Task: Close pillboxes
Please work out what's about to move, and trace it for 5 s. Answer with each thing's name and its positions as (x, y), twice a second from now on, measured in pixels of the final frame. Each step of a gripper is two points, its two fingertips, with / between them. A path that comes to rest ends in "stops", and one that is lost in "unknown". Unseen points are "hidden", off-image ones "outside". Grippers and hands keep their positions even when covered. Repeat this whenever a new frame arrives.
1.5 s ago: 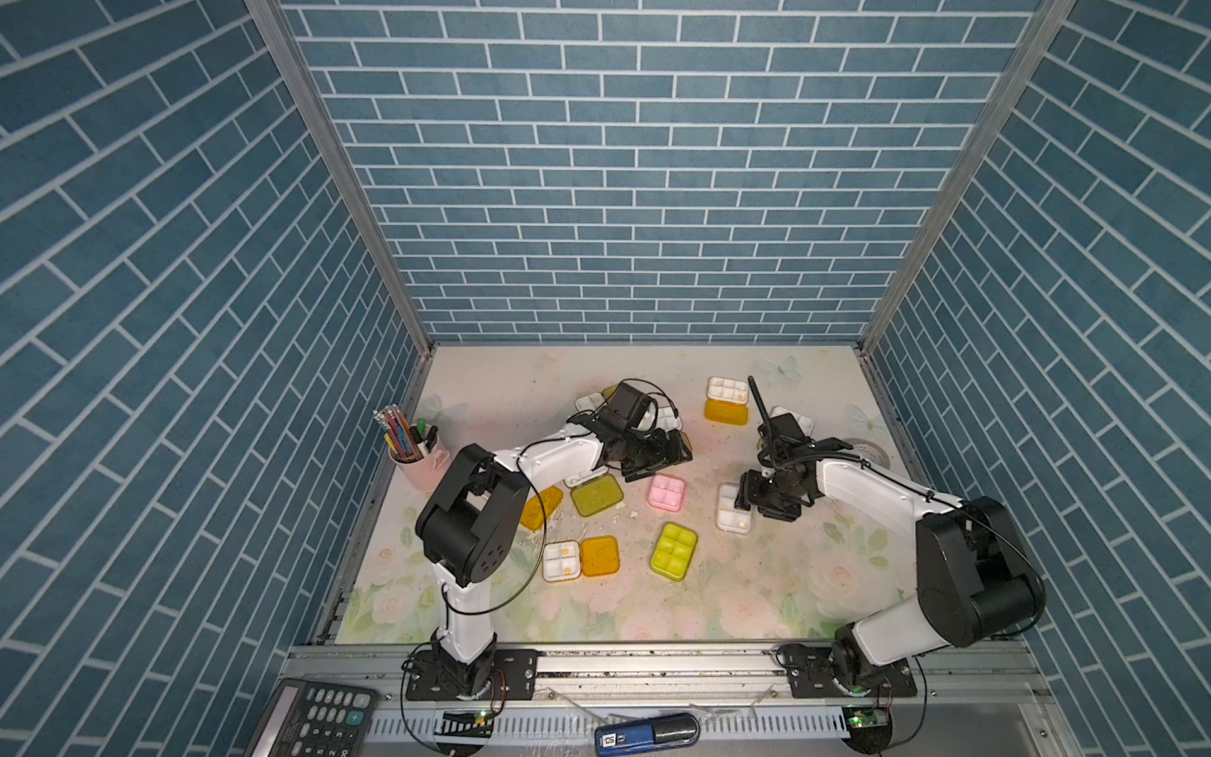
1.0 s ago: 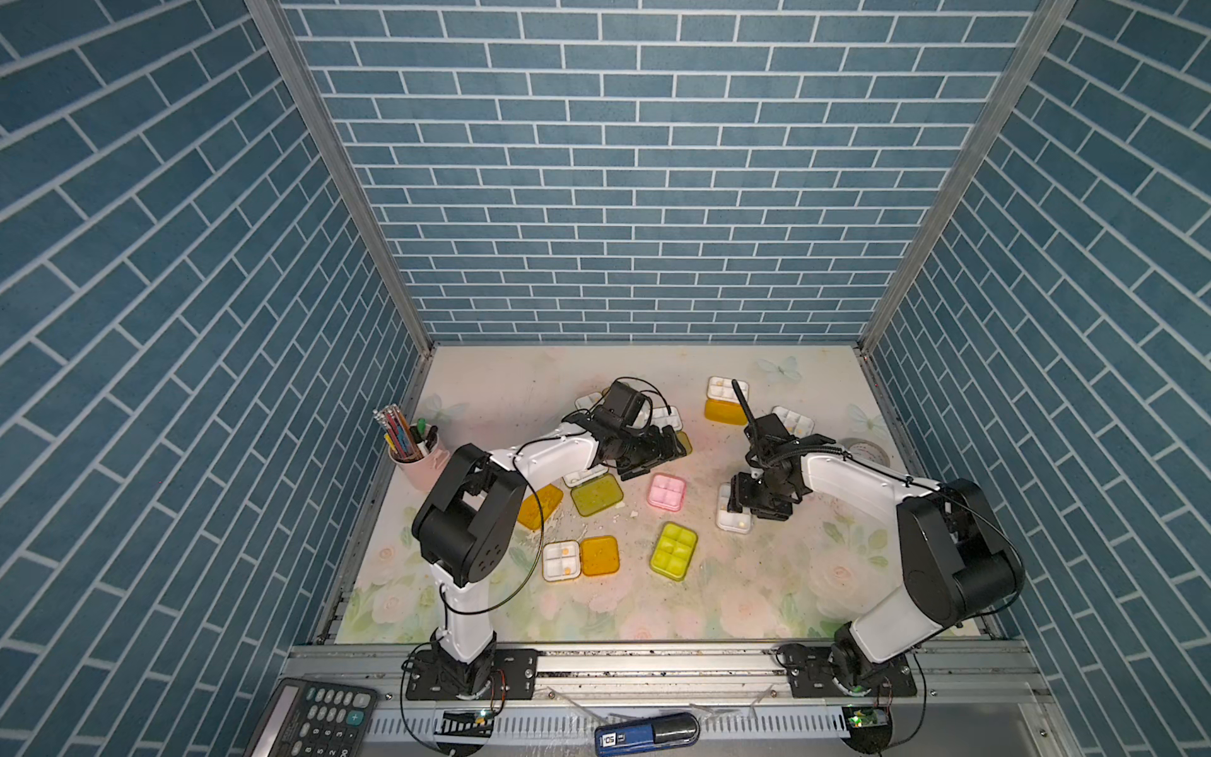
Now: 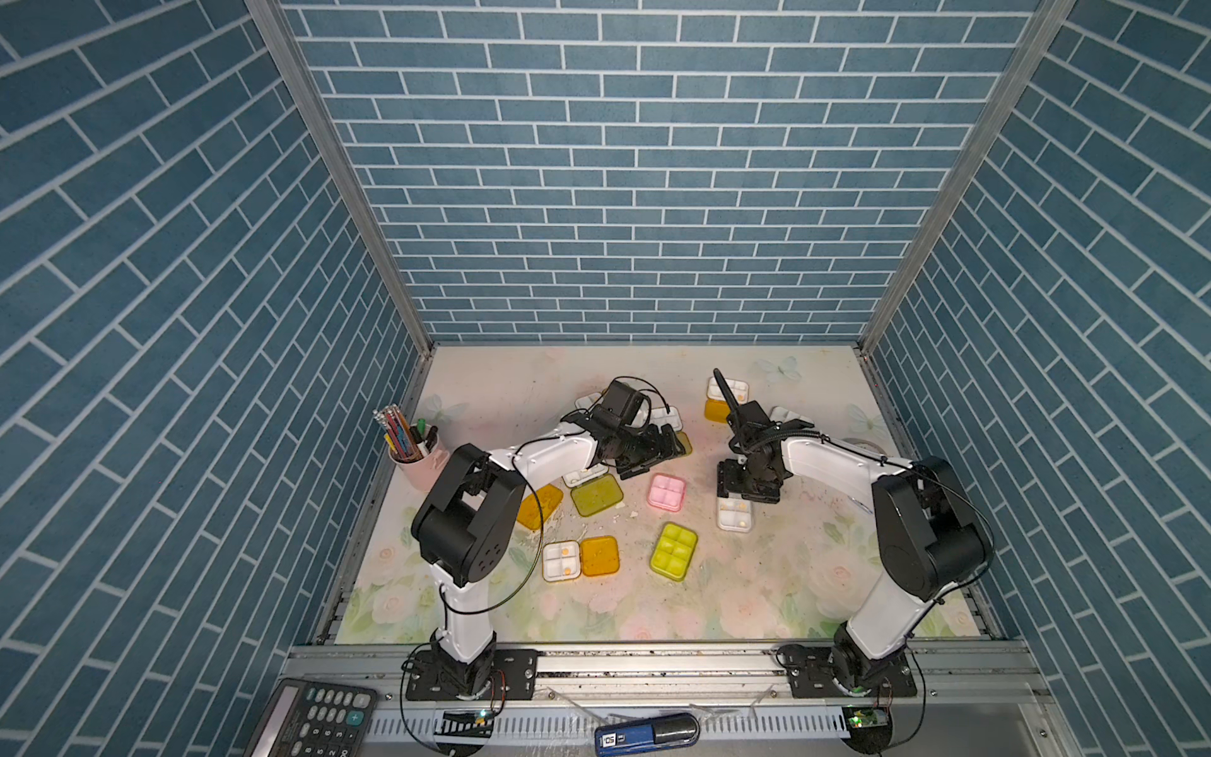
white pillbox: (734, 507) (735, 510) (735, 512) (736, 515) (727, 528) (717, 541) (708, 555) stops
robot's left gripper: (649, 467)/(684, 451) (648, 465)/(682, 449) (648, 465)/(682, 449) (649, 465)/(683, 449) (648, 465)/(683, 449) (649, 465)/(683, 449) (651, 466)/(684, 450) (653, 466)/(686, 451) (683, 481)/(717, 470) stops
robot's right gripper: (720, 494)/(752, 498) (718, 496)/(748, 500) (715, 502)/(751, 506) (719, 509)/(752, 511) (711, 549)/(745, 551) (701, 548)/(737, 550) (692, 544)/(725, 546) (729, 478)/(767, 481) (783, 420)/(821, 433) (795, 403)/(826, 420) (781, 406)/(808, 421)

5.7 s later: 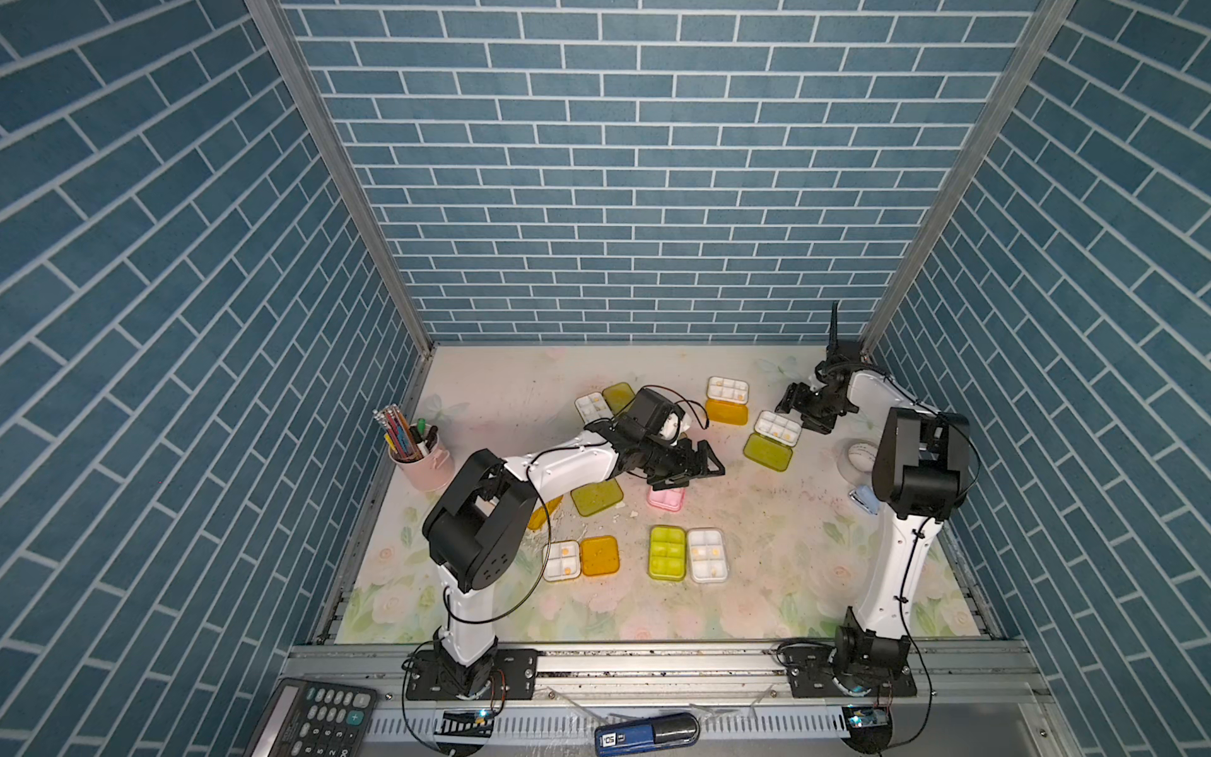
white pillbox with green lid: (772, 441) (772, 441) (764, 445) (749, 445) (747, 445) (747, 445) (747, 445) (747, 445) (747, 446) (746, 471) (745, 492)
robot's right gripper: (776, 410)/(801, 425) (771, 404)/(795, 418) (769, 421)/(793, 434) (751, 437)/(781, 450) (749, 437)/(785, 443) (746, 443)/(785, 448) (745, 446)/(781, 449) (746, 448)/(778, 449) (745, 448)/(776, 450) (742, 464)/(774, 467) (744, 496)/(778, 501)

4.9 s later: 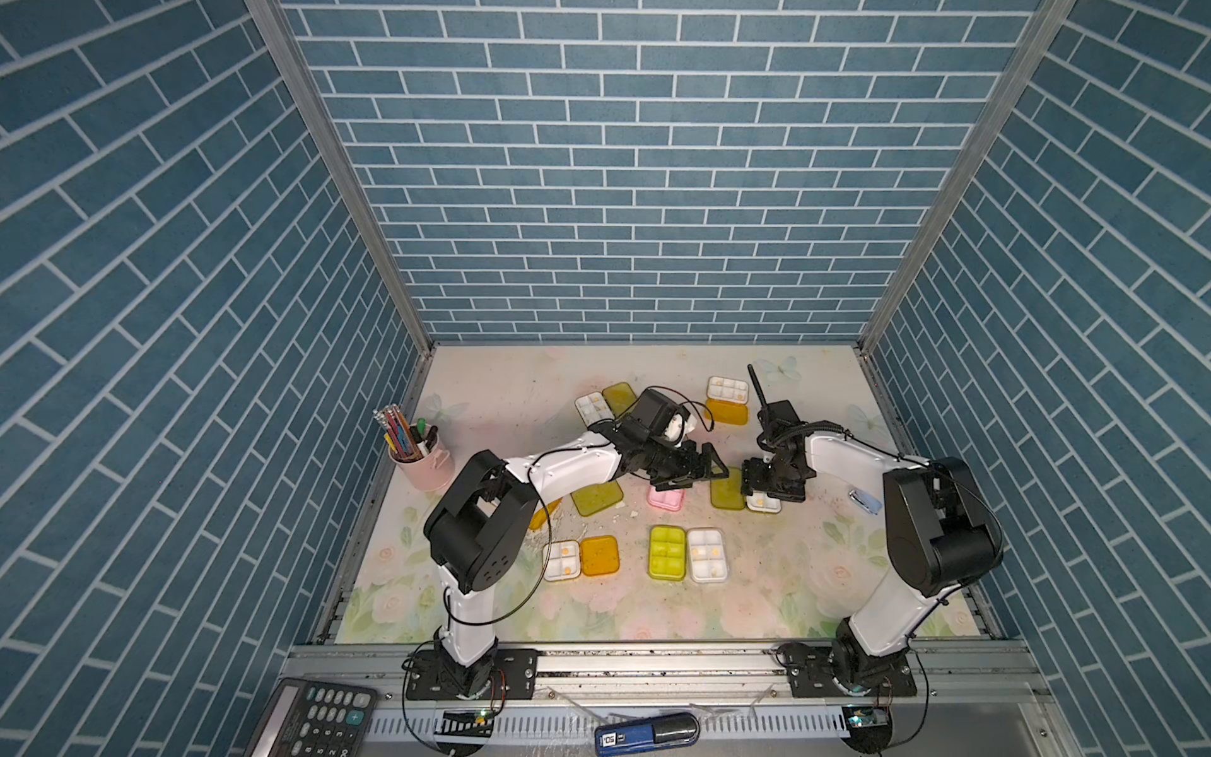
robot's left gripper: (694, 484)/(728, 475) (693, 485)/(728, 477) (697, 481)/(732, 472) (709, 482)/(744, 469) (703, 486)/(740, 474) (707, 489)/(743, 478) (713, 490)/(748, 478) (715, 491)/(750, 477) (728, 491)/(763, 478) (751, 488)/(787, 476) (729, 469)/(765, 459)
robot's right gripper: (744, 492)/(777, 497) (743, 499)/(778, 506) (743, 491)/(782, 499) (791, 508)/(797, 511) (791, 512)/(800, 516) (789, 513)/(797, 517) (784, 506)/(792, 510) (783, 506)/(790, 510) (780, 507)/(787, 511) (787, 511)/(794, 515) (793, 498)/(807, 504)

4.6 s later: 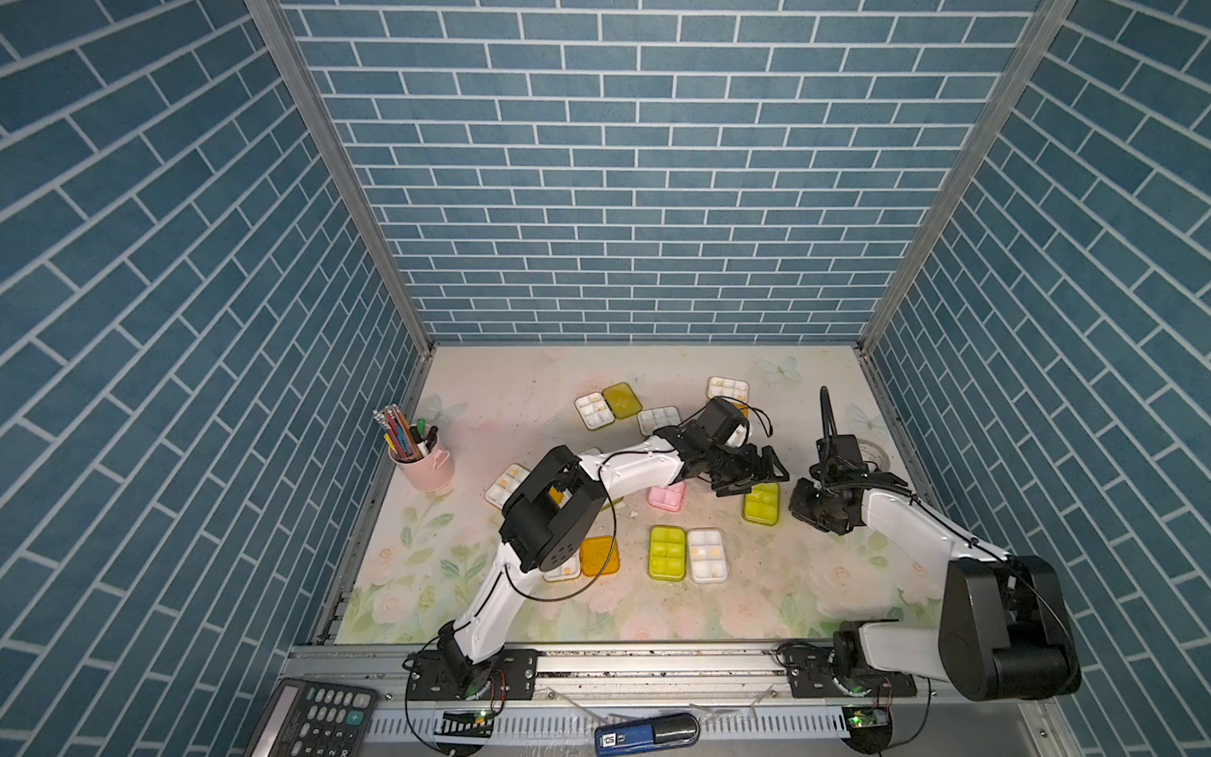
white pillbox with green lid: (761, 500) (761, 500) (761, 500) (761, 500) (761, 500) (759, 502) (761, 524) (749, 549) stops
robot's left gripper: (752, 488)/(788, 477) (712, 452)/(748, 442) (657, 458)/(692, 446) (658, 455)/(691, 443) (658, 455)/(690, 442) (655, 453)/(686, 439) (655, 451)/(686, 437) (656, 452)/(685, 436) (657, 451)/(686, 436) (657, 451)/(686, 435) (647, 435)/(674, 418)
robot's right gripper: (795, 510)/(804, 515) (787, 495)/(801, 502) (776, 503)/(790, 509) (781, 512)/(796, 517) (752, 480)/(789, 490) (743, 492)/(776, 498) (743, 515)/(776, 519) (732, 541)/(765, 544) (728, 541)/(765, 545) (730, 530)/(770, 533) (725, 482)/(765, 485)

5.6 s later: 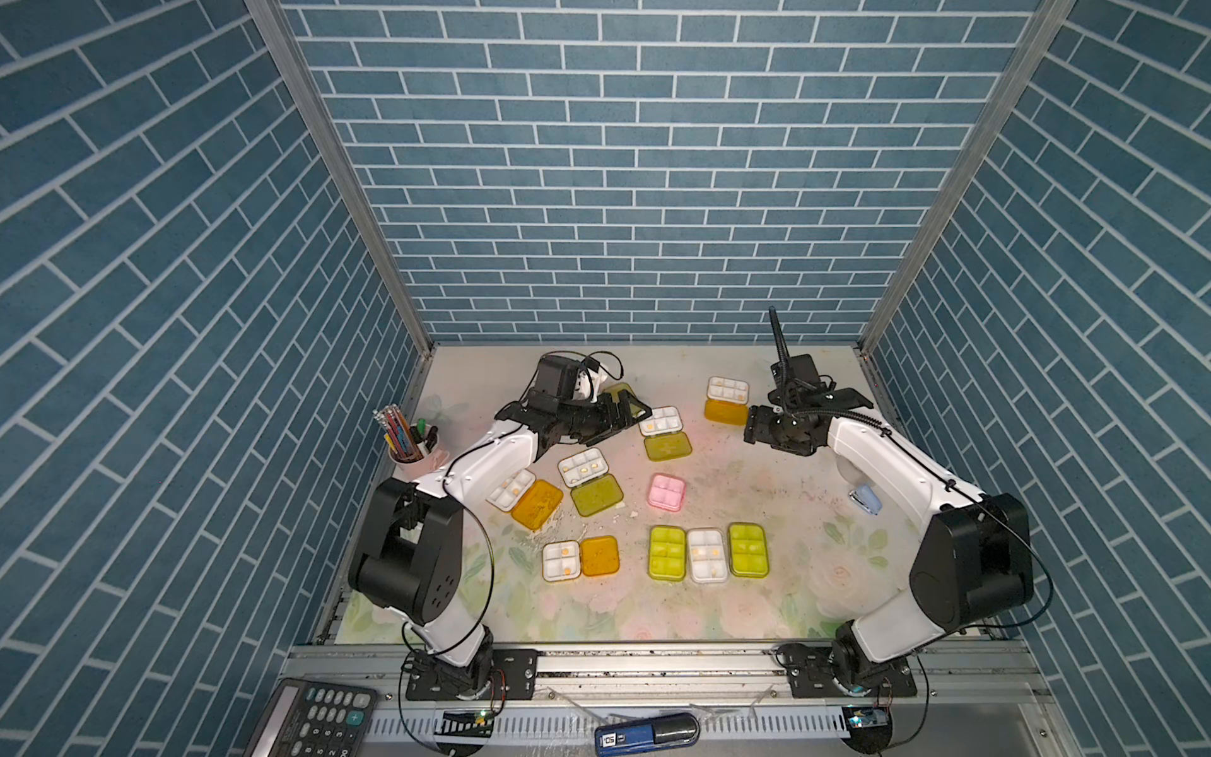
robot's left gripper: (621, 426)/(650, 411) (618, 429)/(649, 417) (617, 433)/(648, 420) (620, 453)/(651, 435) (642, 454)/(673, 438) (670, 452)/(702, 440) (690, 449)/(723, 438) (642, 394)/(678, 385) (628, 418)/(666, 413) (634, 428)/(671, 422) (646, 426)/(680, 418)
robot's right gripper: (748, 432)/(782, 441) (762, 443)/(794, 455) (754, 437)/(782, 449) (746, 412)/(773, 424) (742, 421)/(771, 434) (748, 423)/(778, 437) (753, 427)/(782, 441) (747, 431)/(775, 446) (744, 431)/(772, 445) (742, 448)/(769, 462) (736, 445)/(757, 460)

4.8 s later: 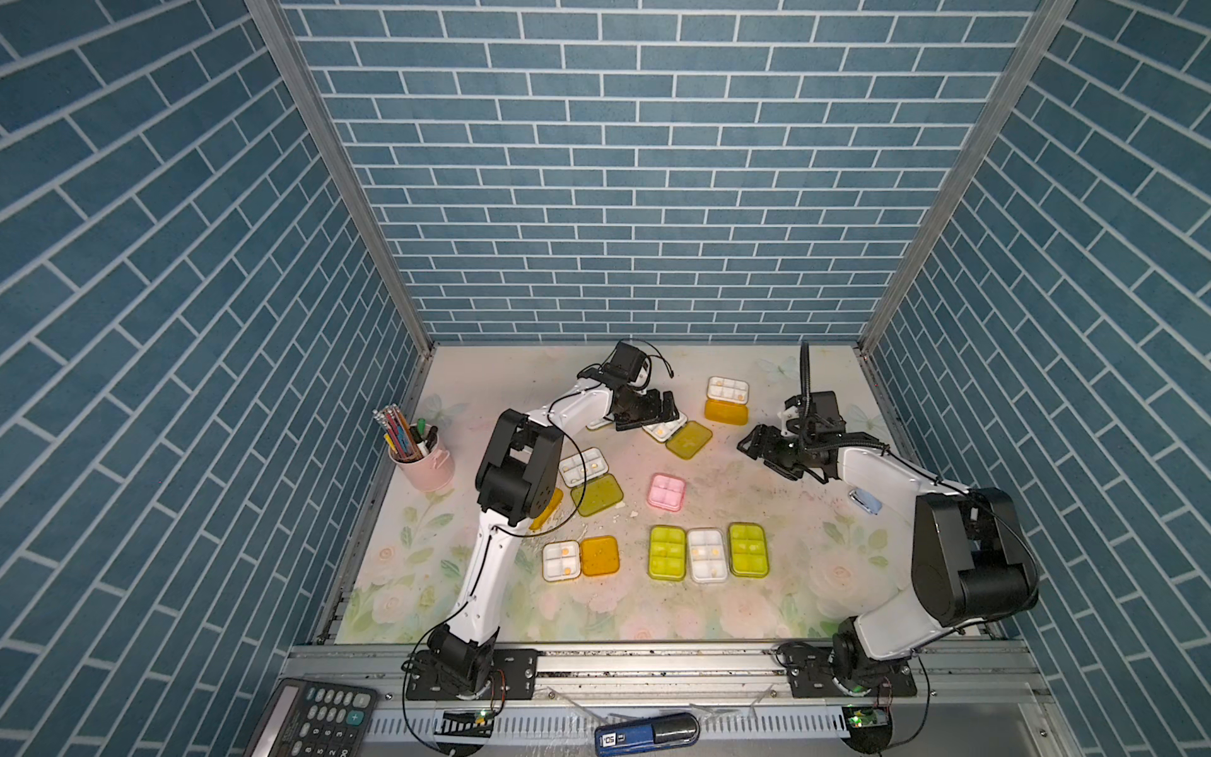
robot's left gripper: (643, 423)/(678, 416) (651, 431)/(684, 422) (662, 446)/(695, 438) (652, 435)/(686, 427) (646, 436)/(681, 429) (640, 444)/(675, 437) (641, 442)/(676, 435) (646, 442)/(681, 434) (652, 445)/(684, 434) (658, 445)/(688, 431) (662, 451)/(689, 434)
robot's right gripper: (740, 446)/(764, 461) (731, 441)/(749, 458) (726, 434)/(742, 451) (724, 440)/(730, 446) (724, 440)/(726, 443) (719, 448)/(722, 450) (716, 455)/(720, 457) (710, 452)/(724, 460) (702, 446)/(716, 457) (701, 435)/(714, 447) (696, 422)/(708, 433)

